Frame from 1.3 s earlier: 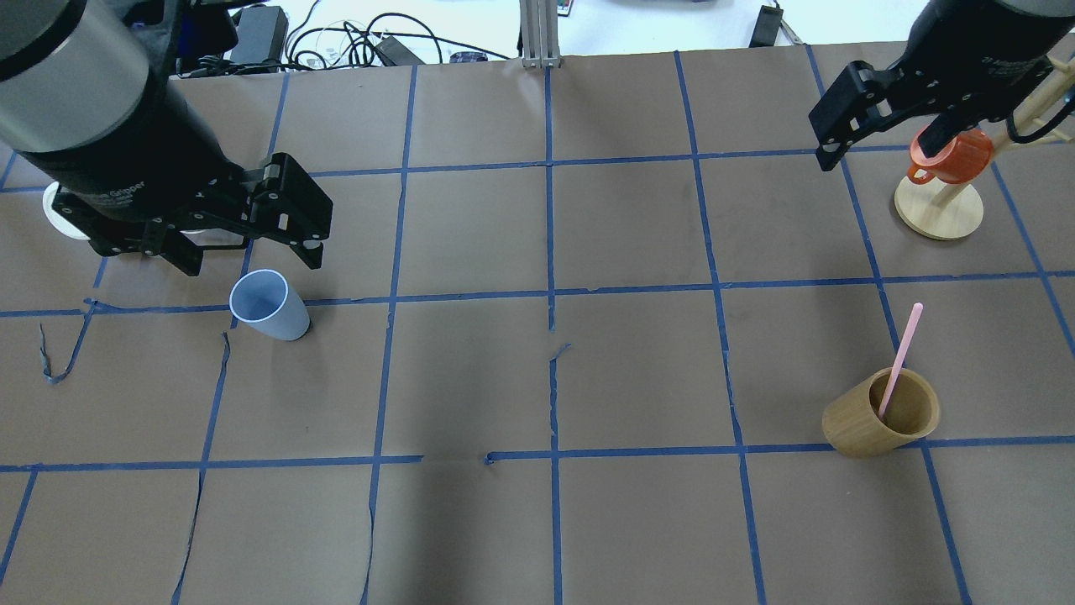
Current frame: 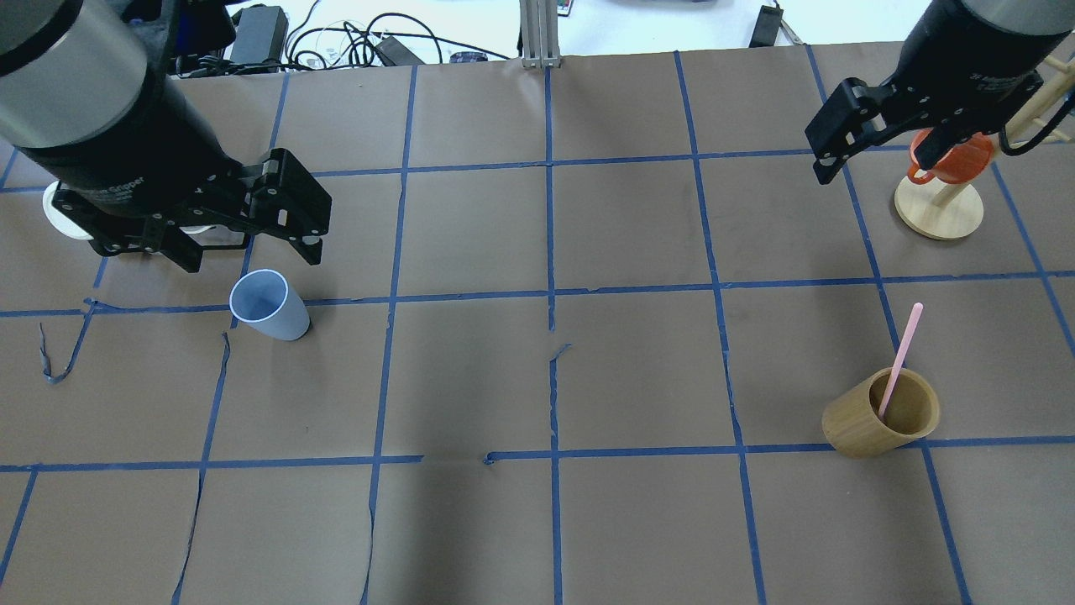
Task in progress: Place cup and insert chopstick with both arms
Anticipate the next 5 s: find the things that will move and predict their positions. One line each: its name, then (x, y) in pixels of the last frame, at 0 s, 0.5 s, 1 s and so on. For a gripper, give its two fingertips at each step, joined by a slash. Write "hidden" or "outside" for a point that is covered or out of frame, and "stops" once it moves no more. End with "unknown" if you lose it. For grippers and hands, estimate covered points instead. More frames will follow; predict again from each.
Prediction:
light blue cup: (269, 304) (269, 304) (269, 304) (269, 304) (269, 304) (284, 295) (355, 282) (480, 307) (510, 322) (540, 336) (556, 344)
pink chopstick: (897, 368) (897, 368) (897, 368) (897, 368) (897, 368) (897, 368) (897, 368) (897, 368) (899, 366) (900, 365) (881, 345)
robot's left gripper: (204, 262)/(313, 253) (210, 257)/(312, 250) (279, 249)/(357, 246) (275, 252)/(338, 256) (270, 286)/(321, 289) (297, 299)/(306, 299) (377, 264)/(380, 264) (539, 319)/(542, 318) (577, 340)/(580, 339) (554, 318)/(594, 306) (461, 282)/(542, 271)
robot's right gripper: (823, 174)/(917, 161) (824, 177)/(918, 165) (825, 179)/(920, 167) (825, 203)/(913, 190) (889, 252)/(962, 233) (898, 285)/(963, 263) (890, 313)/(944, 295) (893, 325)/(930, 313) (901, 326)/(918, 320) (911, 318)/(917, 316) (934, 288)/(941, 286)

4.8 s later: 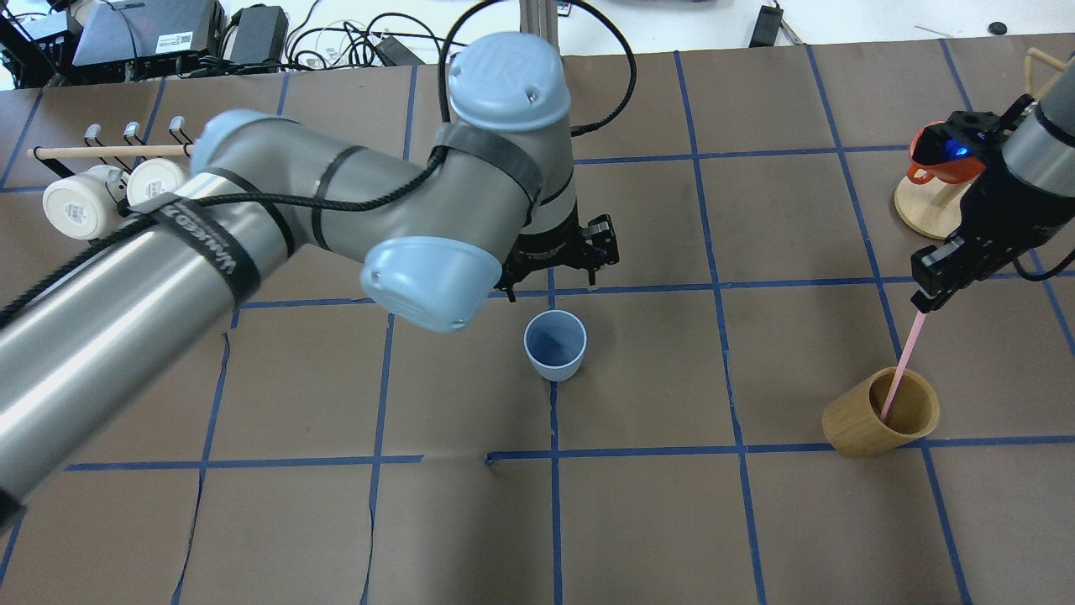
pink chopstick: (900, 365) (857, 320) (813, 275) (761, 238) (636, 260) (575, 281) (574, 293) (579, 302) (584, 312) stops
robot's left gripper: (517, 295)/(585, 279) (366, 265)/(458, 261) (234, 226)/(336, 219) (196, 211)/(296, 207) (181, 222)/(276, 214) (171, 195)/(265, 186) (199, 187)/(289, 180) stops
robot's right gripper: (920, 305)/(926, 303) (951, 264)/(958, 263) (946, 208)/(953, 207) (790, 165)/(798, 165) (632, 193)/(640, 194) (580, 230)/(589, 231) (571, 260)/(579, 261) (564, 266)/(583, 267) (536, 247)/(620, 251) (598, 223)/(682, 215) (702, 221)/(787, 201)

